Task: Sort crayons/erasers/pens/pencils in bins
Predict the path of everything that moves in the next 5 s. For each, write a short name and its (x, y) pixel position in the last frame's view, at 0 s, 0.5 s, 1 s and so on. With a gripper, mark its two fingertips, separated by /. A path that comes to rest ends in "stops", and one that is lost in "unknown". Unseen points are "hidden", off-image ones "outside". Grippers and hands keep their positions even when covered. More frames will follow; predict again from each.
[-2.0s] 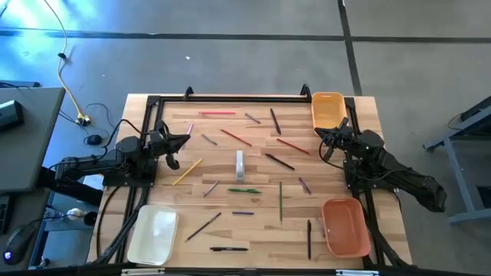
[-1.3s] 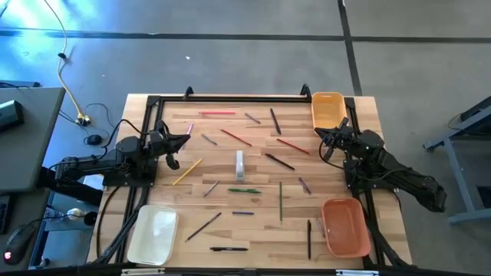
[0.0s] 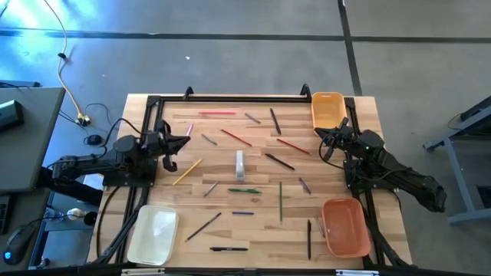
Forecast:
robot's left gripper: (191, 139)/(191, 139) (204, 143)/(204, 143) (210, 146)/(210, 146) (212, 151)/(212, 151) (210, 176)/(211, 176) (211, 181)/(214, 185) (208, 184)/(211, 188) (206, 189)/(208, 193) (205, 195)/(205, 196) (202, 199)/(202, 199) (191, 212)/(191, 212)

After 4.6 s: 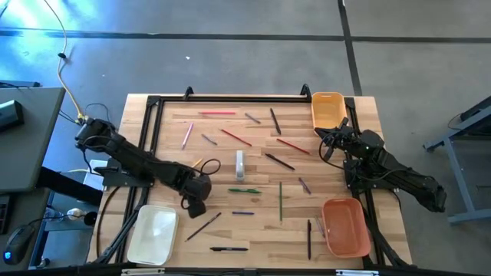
robot's left gripper: (200, 201)/(200, 201) (186, 216)/(186, 216) (156, 241)/(156, 241) (150, 233)/(151, 233) (150, 230)/(152, 234) (163, 224)/(163, 225) (206, 210)/(206, 210) (211, 176)/(211, 176) (212, 164)/(212, 164) (211, 148)/(211, 148) (211, 141)/(211, 141)
robot's right gripper: (314, 129)/(314, 129) (314, 129)/(314, 129) (314, 129)/(314, 129) (314, 129)/(314, 129) (314, 129)/(314, 129) (314, 129)/(314, 129) (314, 129)/(314, 129) (314, 129)/(314, 129) (314, 129)/(314, 129) (322, 118)/(322, 118) (312, 122)/(312, 122)

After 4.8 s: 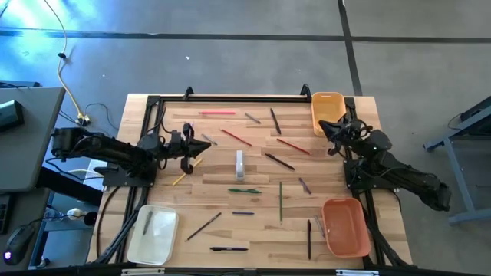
red pencil: (293, 146) (293, 146) (293, 146) (293, 146) (293, 146) (293, 146) (293, 147) (293, 144) (298, 135) (316, 118) hidden
robot's right gripper: (317, 122)/(317, 122) (302, 126)/(302, 126) (293, 129)/(293, 129) (289, 138)/(292, 135) (293, 151)/(297, 147) (297, 152)/(301, 148) (298, 153)/(299, 152) (297, 151)/(298, 150) (298, 139)/(299, 138) (321, 116)/(323, 116) (328, 117)/(329, 116)

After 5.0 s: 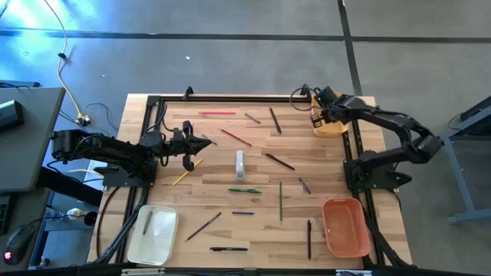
robot's right gripper: (328, 117)/(329, 116) (326, 123)/(327, 123) (324, 124)/(328, 122) (295, 128)/(295, 127) (274, 126)/(274, 126) (268, 127)/(270, 125) (273, 127)/(278, 125) (275, 127)/(281, 125) (278, 127)/(279, 127) (278, 123)/(279, 123) (278, 121)/(279, 121)

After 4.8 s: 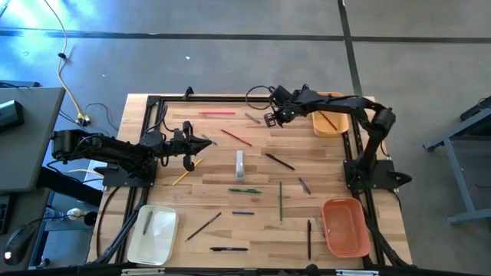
black pen: (276, 115) (287, 141) (297, 166) (311, 199) hidden hidden hidden hidden hidden (335, 232) (335, 232)
robot's right gripper: (278, 120)/(279, 120) (281, 130)/(282, 130) (299, 170)/(300, 170) (328, 219)/(330, 219) (345, 232)/(346, 232) (350, 231)/(351, 230) (342, 233)/(344, 233) (342, 231)/(343, 230) (343, 232)/(348, 229) (315, 228)/(315, 227) (313, 230)/(314, 230)

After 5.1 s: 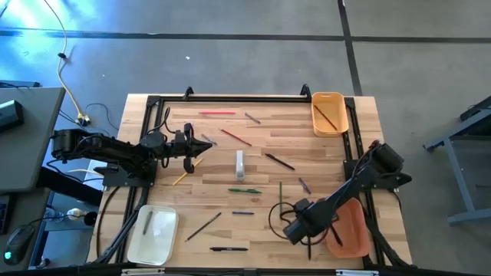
robot's right gripper: (312, 228)/(314, 228) (314, 223)/(318, 221) (319, 220)/(319, 220) (316, 223)/(316, 223) (319, 222)/(319, 222) (319, 222)/(319, 222) (323, 219)/(323, 219) (321, 220)/(321, 220) (311, 223)/(311, 223) (302, 225)/(302, 225) (306, 221)/(312, 221)

